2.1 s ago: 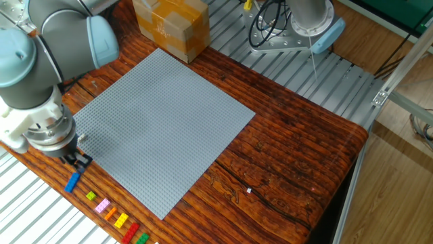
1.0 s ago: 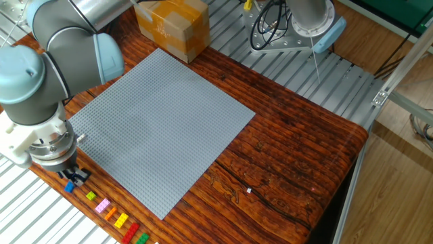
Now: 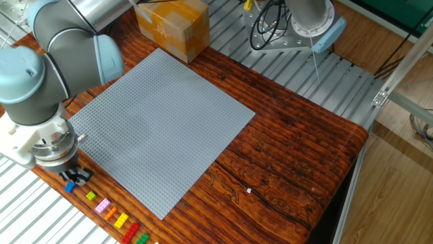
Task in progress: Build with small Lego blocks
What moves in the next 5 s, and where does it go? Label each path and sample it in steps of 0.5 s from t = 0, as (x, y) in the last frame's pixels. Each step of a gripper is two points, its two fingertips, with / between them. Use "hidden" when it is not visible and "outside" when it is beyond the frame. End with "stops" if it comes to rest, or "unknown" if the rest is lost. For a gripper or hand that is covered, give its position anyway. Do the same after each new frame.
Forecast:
blue Lego brick: (73, 182) (73, 182) (73, 182) (72, 182) (72, 179) (74, 170) (79, 156) (85, 141) (87, 137) stops
gripper: (78, 185)/(67, 179) (80, 184)/(69, 179) (80, 184)/(68, 179) (77, 183)/(70, 180) (74, 179)/(74, 179) (75, 168)/(75, 168) (78, 150)/(78, 150) (87, 135)/(87, 135) (90, 136)/(89, 136) (90, 139)/(90, 139) (91, 140)/(91, 139)

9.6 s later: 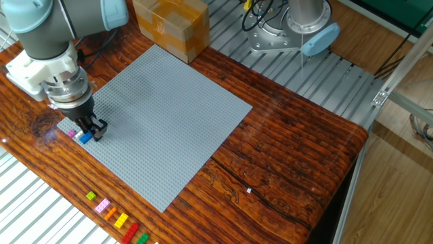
blue Lego brick: (89, 136) (88, 136) (88, 136) (89, 137) (94, 139) (96, 141) (96, 142) (96, 143) (92, 142) (88, 141) (85, 136)
magenta Lego brick: (72, 134) (71, 134) (71, 134) (72, 135) (77, 137) (78, 139) (78, 141) (78, 142) (74, 141) (72, 138) (68, 134)
white Lego brick: (80, 135) (79, 135) (79, 135) (80, 136) (85, 138) (87, 140) (87, 141) (87, 143) (83, 142) (80, 140) (76, 135)
gripper: (99, 140)/(88, 133) (99, 140)/(88, 133) (98, 140)/(87, 133) (100, 141)/(89, 134) (104, 143)/(95, 136) (109, 143)/(102, 137) (111, 142)/(103, 135) (104, 137)/(97, 131) (97, 135)/(91, 130) (95, 133)/(89, 127) (95, 131)/(90, 127)

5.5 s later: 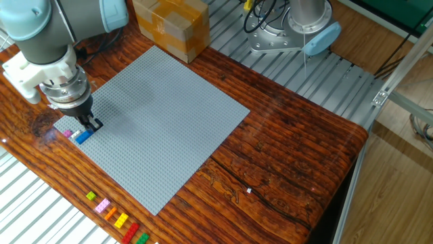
gripper: (92, 131)/(91, 130) (88, 135)/(87, 135) (90, 133)/(86, 129) (91, 130)/(86, 126) (89, 131)/(82, 125) (85, 142)/(78, 136) (87, 162)/(80, 155) (90, 181)/(82, 174) (92, 196)/(84, 189) (91, 204)/(84, 196) (91, 205)/(85, 198)

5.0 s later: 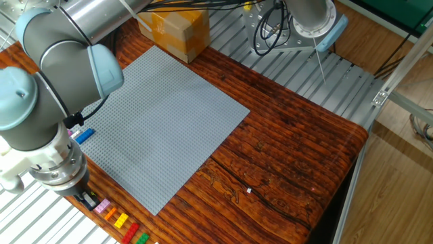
lime green Lego brick: (91, 196) (91, 196) (91, 196) hidden hidden hidden (91, 196) (91, 196) (90, 195) (88, 192) (79, 172)
gripper: (91, 205)/(85, 198) (91, 205)/(85, 197) (93, 204)/(86, 196) (94, 202)/(87, 194) (94, 199)/(87, 191) (95, 198)/(87, 190) (96, 199)/(88, 191) (96, 199)/(90, 193) (94, 195)/(93, 195) (90, 190)/(89, 190) (81, 170)/(81, 169)

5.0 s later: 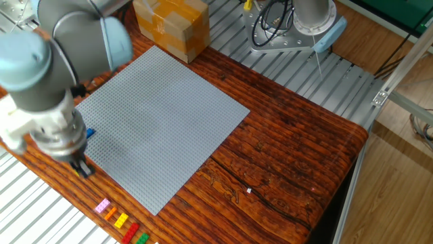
lime green Lego brick: (79, 172) (82, 160) (85, 148) (87, 139) (87, 140) stops
gripper: (82, 170)/(81, 170) (78, 148)/(78, 147) (86, 139)/(86, 139) (90, 139)/(89, 139) (90, 141)/(89, 141) (90, 143)/(89, 142) (89, 143)/(89, 143) (89, 143)/(89, 143) stops

